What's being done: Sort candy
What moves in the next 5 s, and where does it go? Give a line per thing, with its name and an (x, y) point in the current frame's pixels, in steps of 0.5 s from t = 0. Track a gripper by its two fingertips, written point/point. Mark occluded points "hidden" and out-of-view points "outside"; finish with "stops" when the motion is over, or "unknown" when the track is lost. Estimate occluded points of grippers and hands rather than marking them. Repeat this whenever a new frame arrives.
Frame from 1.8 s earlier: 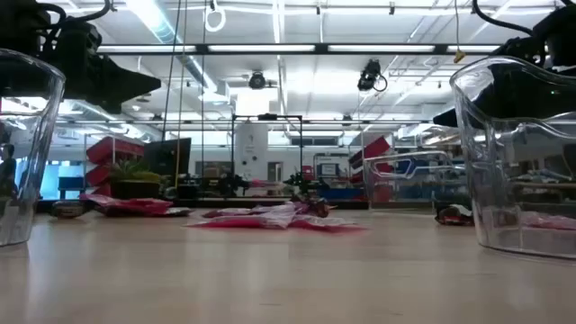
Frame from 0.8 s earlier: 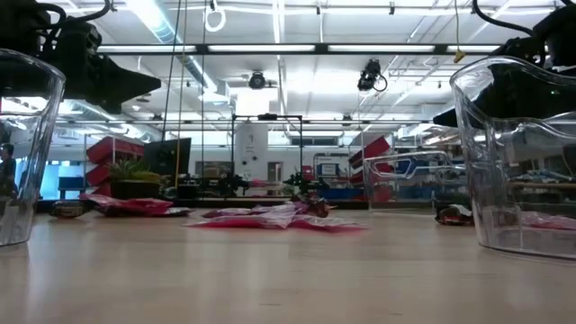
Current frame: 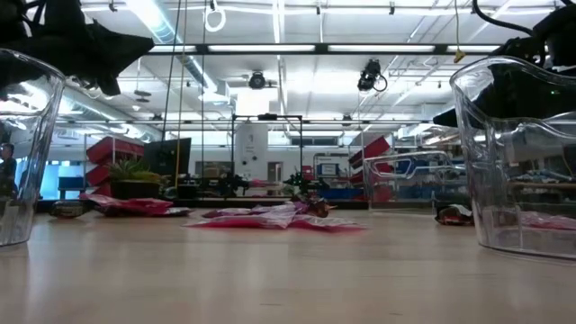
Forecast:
robot's left gripper: (155, 47)/(155, 46) (179, 88)/(179, 88) (229, 108)/(229, 108) (292, 140)/(292, 140) (307, 193)/(312, 197) (306, 210)/(317, 216) (300, 210)/(301, 211) (293, 157)/(293, 157) (285, 143)/(285, 143) (270, 186)/(271, 189) (263, 215)/(265, 221)

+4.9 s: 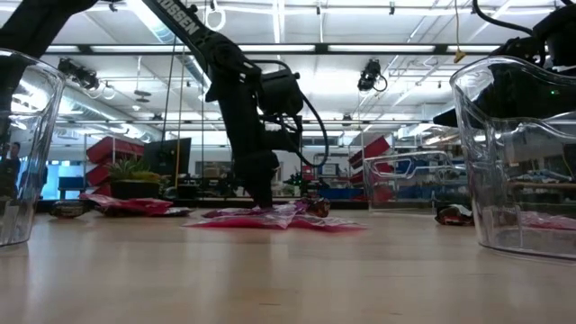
pink candy packet: (268, 209) (301, 175) (335, 141) (365, 133) (391, 164) (416, 195) (427, 207) stops
robot's left gripper: (265, 214)/(266, 220) (252, 209)/(252, 209) (313, 126)/(313, 126) (373, 115)/(373, 115) (388, 120)/(391, 120) (409, 90)/(409, 89) (436, 75)/(436, 75) (384, 56)/(384, 56) (313, 57)/(313, 57) (278, 68)/(278, 68) (270, 86)/(270, 86)
robot's right gripper: (435, 123)/(435, 123) (435, 122)/(435, 122) (435, 120)/(435, 120) (435, 120)/(435, 120) (435, 120)/(435, 120) (434, 119)/(434, 119) (432, 103)/(432, 103) (436, 108)/(436, 109) (489, 133)/(486, 140) (554, 202)/(550, 200) (542, 220)/(542, 217)

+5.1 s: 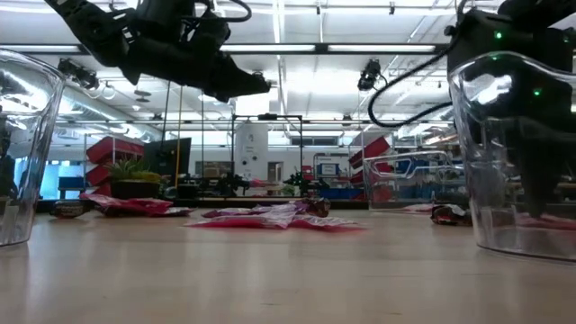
pink candy packet: (540, 219) (540, 219) (540, 219) (540, 219) (540, 219) (539, 218) (527, 201) (470, 124) (437, 146) (430, 182) (436, 206)
robot's left gripper: (270, 89)/(270, 89) (266, 99)/(266, 99) (267, 98)/(267, 98) (266, 101)/(266, 101) (262, 110)/(262, 110) (260, 115)/(260, 115) (260, 115)/(260, 115) (264, 106)/(264, 106) (265, 103)/(265, 103) (263, 108)/(263, 108) (262, 110)/(262, 110)
robot's right gripper: (536, 216)/(537, 215) (547, 234)/(541, 231) (534, 205)/(534, 206) (449, 130)/(450, 130) (534, 181)/(549, 179) (537, 228)/(562, 225) (538, 211)/(539, 210) (479, 112)/(479, 112) (421, 141)/(421, 141) (424, 181)/(427, 180) (424, 149)/(433, 149)

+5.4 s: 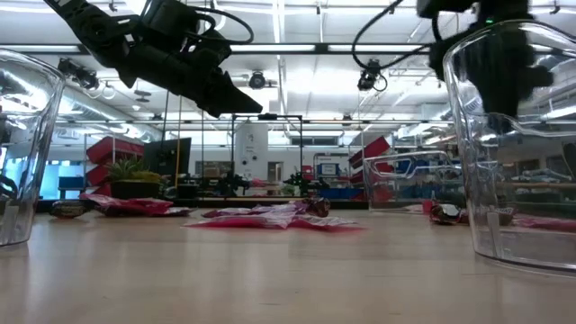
pink candy packet: (552, 223) (550, 223) (531, 206) (486, 165) (441, 123) (426, 143) (418, 178) (411, 207) stops
robot's left gripper: (262, 110)/(262, 110) (262, 109)/(262, 109) (262, 111)/(262, 111) (262, 109)/(262, 109) (264, 104)/(264, 104) (260, 113)/(260, 113) (256, 123)/(256, 123) (259, 156)/(259, 156) (276, 185)/(276, 189) (271, 199)/(276, 199) (274, 208)/(281, 205)
robot's right gripper: (496, 132)/(505, 135) (536, 194)/(556, 193) (546, 223)/(560, 218) (552, 215)/(553, 214) (437, 113)/(438, 113) (405, 154)/(405, 154) (411, 136)/(416, 134) (361, 103)/(369, 108) (360, 100)/(367, 104) stops

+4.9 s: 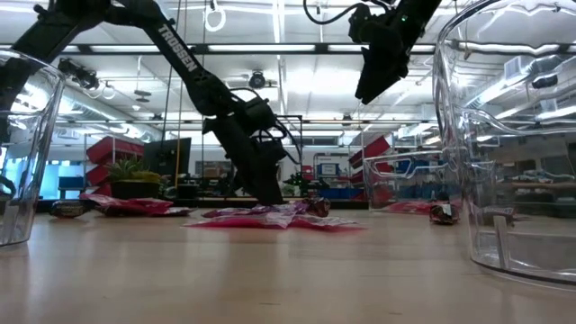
pink candy packet: (293, 207) (293, 207) (293, 207) (293, 207) (293, 207) (291, 206) (284, 199) (297, 139) (311, 110) (322, 95) (321, 94)
robot's left gripper: (273, 207)/(280, 205) (277, 208)/(280, 206) (283, 187)/(283, 187) (283, 195)/(288, 192) (281, 207)/(288, 206) (279, 209)/(280, 209) (270, 188)/(270, 188) (282, 125)/(282, 125) (294, 92)/(294, 92) (302, 81)/(302, 81) (303, 79)/(303, 79)
robot's right gripper: (357, 98)/(363, 102) (357, 98)/(362, 102) (357, 98)/(361, 101) (352, 94)/(357, 99) (352, 94)/(357, 98) (352, 94)/(356, 98) (353, 94)/(357, 98) (348, 95)/(353, 98) (332, 101)/(337, 96) (324, 92)/(325, 91) (330, 93)/(329, 97)

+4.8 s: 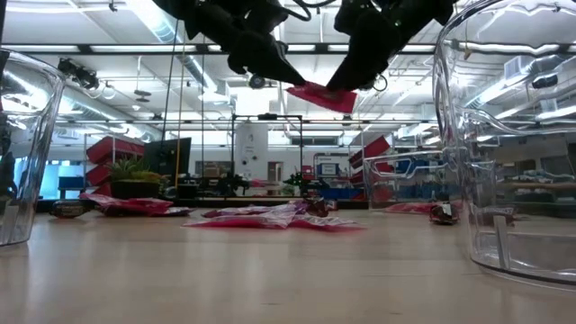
pink candy packet: (321, 96) (319, 90) (359, 103) (404, 146) (425, 180) (432, 194) (430, 196) stops
pink candy packet: (239, 221) (239, 221) (239, 221) (239, 221) (239, 221) (239, 221) (239, 221) (239, 221) (239, 221) (239, 218) (245, 166)
robot's left gripper: (303, 82)/(303, 82) (299, 83)/(298, 83) (293, 51)/(292, 51) (274, 43)/(274, 43) (257, 67)/(257, 67) (253, 80)/(253, 80) (241, 76)/(241, 76) (228, 88)/(228, 88) stops
robot's right gripper: (328, 89)/(327, 97) (330, 94)/(330, 95) (370, 94)/(370, 94) (422, 152)/(422, 152) (437, 180)/(437, 181) (432, 166)/(440, 166) (378, 112)/(383, 120) (301, 122)/(306, 134) (250, 188)/(262, 188) (256, 223)/(264, 221) (264, 162)/(264, 162)

